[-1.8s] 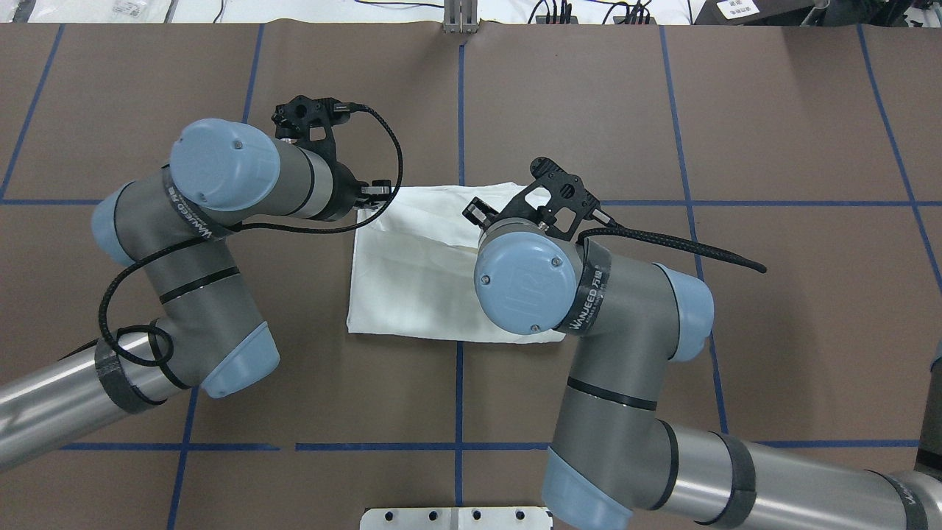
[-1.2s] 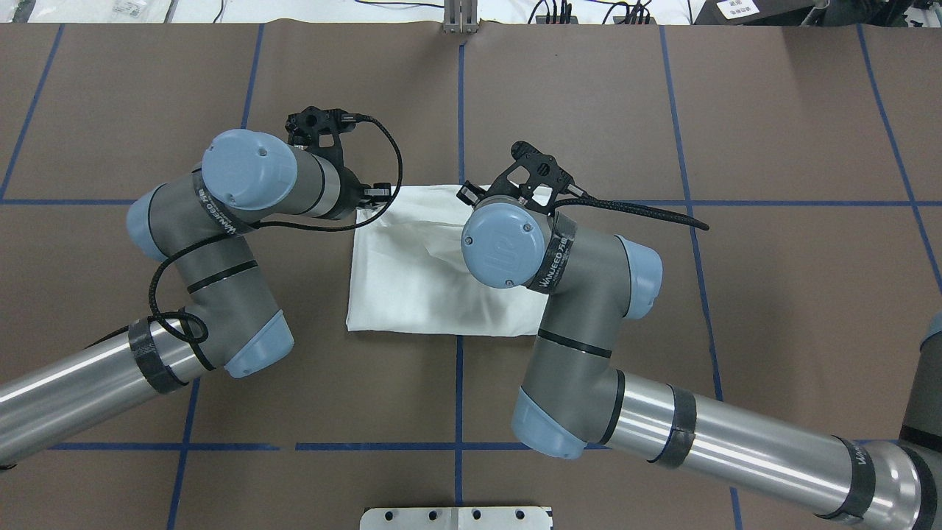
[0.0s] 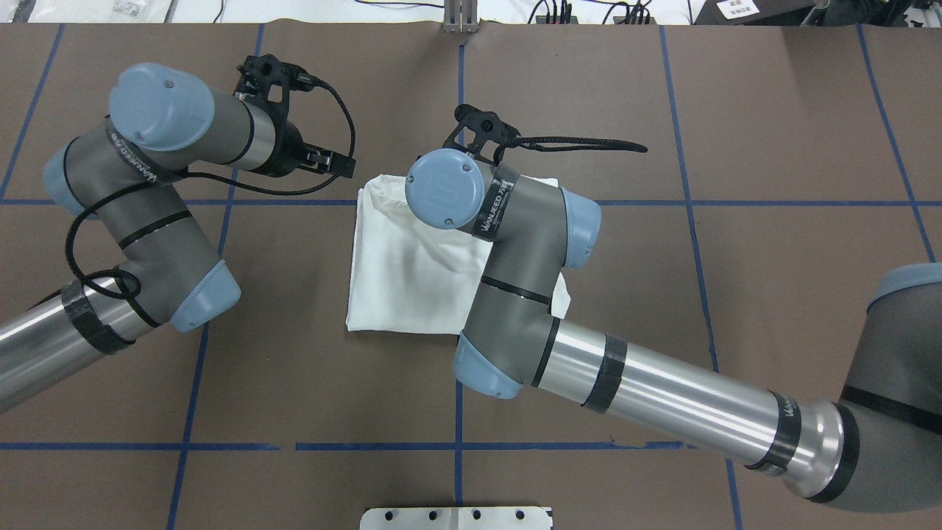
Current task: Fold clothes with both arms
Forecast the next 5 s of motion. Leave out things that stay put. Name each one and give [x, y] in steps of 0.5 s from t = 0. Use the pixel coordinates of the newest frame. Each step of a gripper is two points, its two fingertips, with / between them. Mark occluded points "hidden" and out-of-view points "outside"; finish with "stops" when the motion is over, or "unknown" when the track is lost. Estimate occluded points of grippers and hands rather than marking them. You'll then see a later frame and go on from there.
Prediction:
white folded garment: [456, 256] [456, 256] [456, 256] [456, 256] [456, 256] [457, 255] [468, 248] stops
robot's left gripper: [301, 158]/[350, 170] [299, 159]/[349, 171] [295, 162]/[344, 174] [293, 164]/[343, 176] [293, 163]/[342, 176] [292, 164]/[341, 176] [288, 167]/[336, 180] stops
robot's right gripper: [442, 174]/[490, 199] [480, 165]/[529, 183] [496, 183]/[535, 192] [501, 186]/[528, 192] [500, 192]/[519, 196] [507, 195]/[508, 196] [534, 175]/[536, 175] [488, 152]/[529, 163] [460, 202]/[512, 214] [462, 243]/[514, 251] [474, 209]/[524, 214]

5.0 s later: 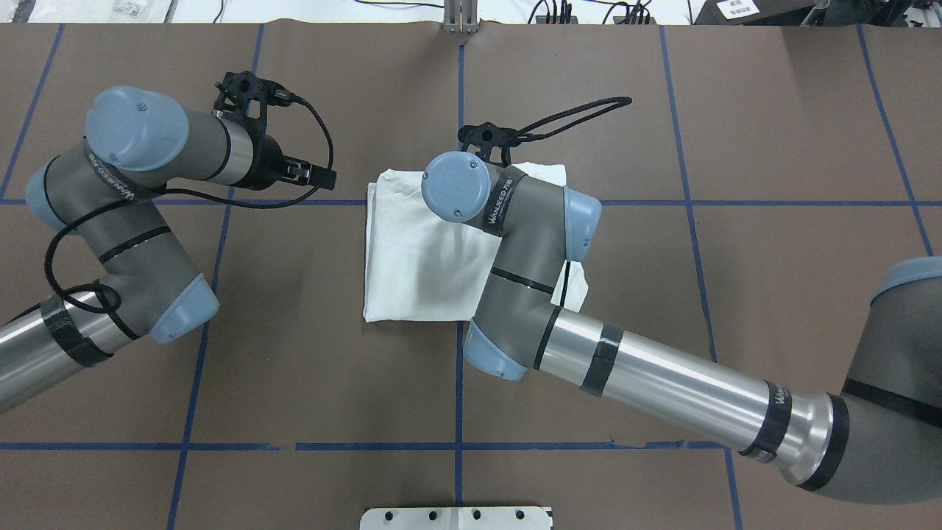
robot's left gripper: [285, 168]/[333, 181] [285, 169]/[334, 181] [285, 169]/[333, 181] [285, 169]/[333, 180] [286, 169]/[334, 180] [287, 167]/[335, 178] [265, 172]/[317, 185] [173, 181]/[232, 206] outside/[51, 199] outside outside
robot's right gripper: [475, 204]/[525, 209] [490, 152]/[539, 158] [444, 161]/[493, 177] [453, 181]/[500, 198] [470, 146]/[515, 164] [486, 125]/[534, 139] [517, 122]/[572, 129] [649, 123]/[712, 118] [844, 151]/[908, 136] outside outside

